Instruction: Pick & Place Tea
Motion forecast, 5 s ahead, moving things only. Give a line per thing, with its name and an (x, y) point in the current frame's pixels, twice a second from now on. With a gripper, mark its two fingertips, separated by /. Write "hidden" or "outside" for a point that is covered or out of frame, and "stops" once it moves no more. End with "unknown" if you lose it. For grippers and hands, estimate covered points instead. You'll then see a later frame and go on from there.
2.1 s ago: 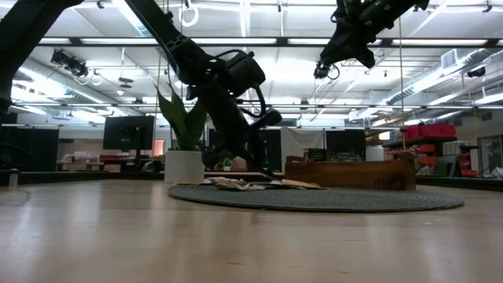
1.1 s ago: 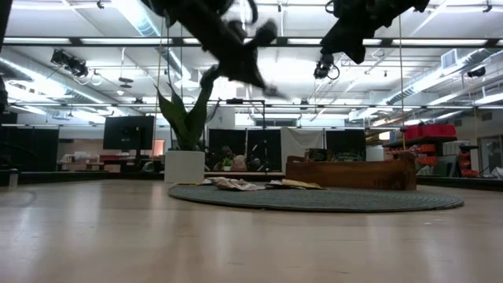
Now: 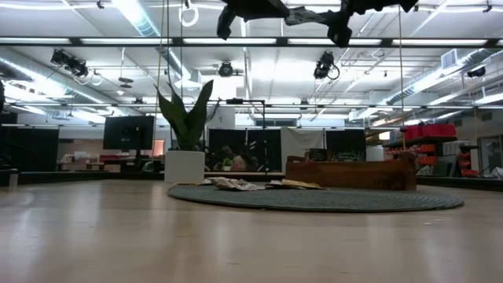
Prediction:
dark green tea packet: (301, 16) (297, 5) (299, 11) (308, 43) (319, 85) (331, 127) (337, 136) (339, 147) (339, 147) (337, 154) (340, 160)
robot's left gripper: (288, 10)/(288, 10) (289, 3)/(289, 3) (280, 8)/(283, 5) (244, 13)/(245, 13) (205, 25)/(206, 24) (199, 22)/(200, 22) (199, 24)/(199, 23) (202, 27)/(203, 27) stops
robot's right gripper: outside/(308, 17) outside/(307, 2) (306, 8)/(306, 8) (314, 26)/(314, 26) (328, 88)/(328, 88) (333, 125)/(333, 125) (344, 135)/(344, 135) (339, 144)/(339, 144) (339, 144)/(339, 144) (337, 149)/(337, 149) (340, 154)/(340, 154)

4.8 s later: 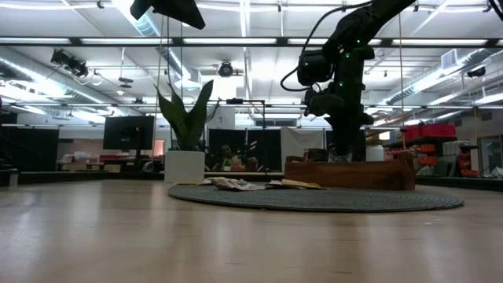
orange tea packet: (303, 185) (303, 185) (303, 185) (303, 185) (303, 185) (304, 184) (306, 184) (311, 161) (281, 58) (272, 30) (263, 2)
robot's left gripper: (204, 27)/(204, 26) (204, 27)/(204, 26) (204, 27)/(204, 27) (204, 28)/(204, 27) (204, 28)/(204, 27) (203, 28)/(204, 28) (202, 29)/(203, 29) (202, 29)/(203, 29) (220, 9)/(220, 9) outside outside
robot's right gripper: (340, 154)/(340, 154) (342, 154)/(345, 155) (341, 136)/(350, 138) (313, 96)/(315, 104) (314, 153)/(310, 155) (317, 184)/(310, 180) (319, 191)/(316, 190) (323, 164)/(323, 164) (290, 63)/(290, 63) (270, 0)/(270, 0) outside

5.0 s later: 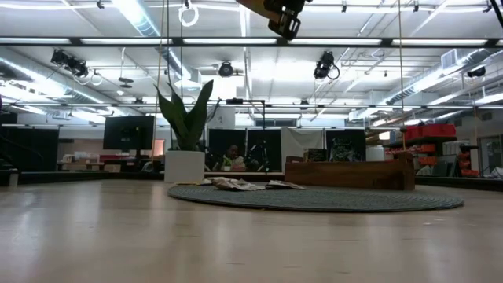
robot's right gripper: outside outside outside outside/(271, 3) outside outside outside outside outside outside outside

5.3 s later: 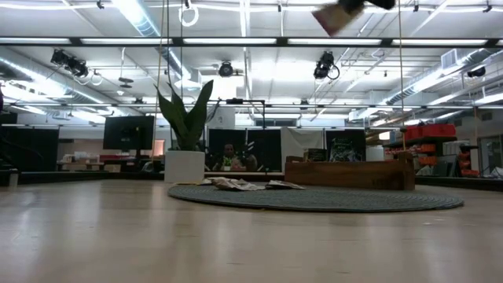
orange tea packet: (338, 15) (365, 71) (376, 120) (384, 143) (386, 152) (386, 160) (387, 168) stops
robot's left gripper: outside outside outside outside outside outside outside (227, 3)/outside (207, 45)/(193, 50) (214, 114)/(199, 119) (207, 158)/(194, 162)
robot's right gripper: (349, 10)/(349, 10) (373, 64)/(373, 64) (384, 115)/(384, 115) (392, 134)/(392, 134) (392, 147)/(392, 147) (387, 149)/(388, 150) (382, 142)/(386, 145) (350, 94)/(354, 99) (330, 56)/(334, 64) (330, 45)/(332, 55) (329, 44)/(332, 54)

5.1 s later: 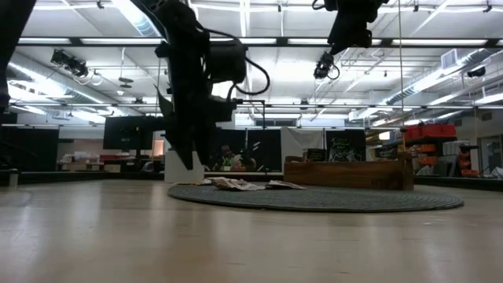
orange tea packet: (194, 183) (194, 183) (192, 183) (196, 176) (204, 164) (211, 137) (214, 128) (215, 128) (216, 125) (218, 122) (219, 120)
robot's left gripper: (205, 166)/(191, 170) (203, 185)/(189, 189) (198, 188)/(190, 190) (190, 186)/(190, 186) (197, 150)/(197, 150) (203, 109)/(203, 109) (205, 104)/(205, 104) (205, 103)/(205, 103) (206, 98)/(206, 98) stops
robot's right gripper: (329, 44)/(332, 54) (328, 43)/(331, 54) (327, 43)/(329, 53) (327, 43)/(329, 53) (325, 41)/(327, 51) (300, 29)/(298, 40) (259, 59)/(258, 77) (237, 87)/(240, 99) (228, 96)/(232, 106) (224, 98)/(229, 108) (227, 102)/(229, 107)

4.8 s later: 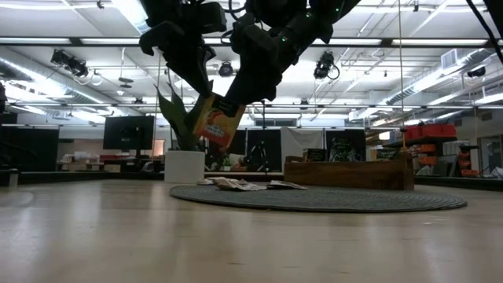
orange tea packet: (219, 120) (220, 119) (245, 114) (300, 112) (347, 125) (385, 139) (387, 151) (389, 163) (389, 167) stops
robot's left gripper: (209, 96)/(209, 96) (210, 96)/(210, 96) (211, 93)/(209, 93) (206, 63)/(207, 61) (210, 54)/(211, 51) (211, 53)/(213, 50) (211, 53)/(213, 50) (211, 53)/(213, 50) (202, 60)/(205, 57) (198, 59)/(202, 55) (195, 61)/(199, 58)
robot's right gripper: (227, 101)/(230, 108) (228, 103)/(228, 103) (248, 99)/(248, 99) (314, 86)/(314, 86) (373, 105)/(373, 105) (386, 128)/(386, 128) (388, 143)/(388, 143) (386, 144)/(390, 146) (338, 86)/(343, 90) (303, 68)/(304, 77) (294, 149)/(292, 151)

